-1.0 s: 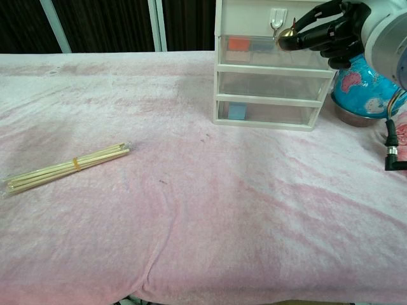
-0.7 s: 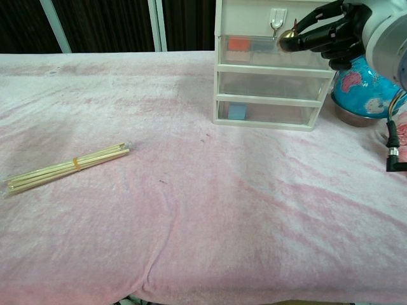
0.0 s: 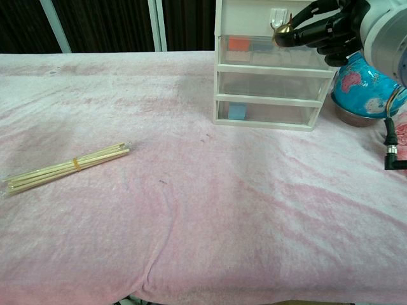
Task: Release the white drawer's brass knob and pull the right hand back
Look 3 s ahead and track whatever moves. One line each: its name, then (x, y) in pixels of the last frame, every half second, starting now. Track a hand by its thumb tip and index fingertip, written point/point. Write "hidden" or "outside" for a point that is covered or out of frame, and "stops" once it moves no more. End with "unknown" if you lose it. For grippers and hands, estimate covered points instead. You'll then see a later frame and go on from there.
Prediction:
small brass bell with red cord: (284, 36) (265, 27) (279, 33) (296, 45) (247, 81) (271, 96) (271, 99)
right black robot hand: (279, 39)/(293, 24) (261, 31)/(275, 15) (274, 37)/(287, 22) (290, 50)/(303, 35) (310, 70)/(321, 47) (326, 73)/(337, 41) outside

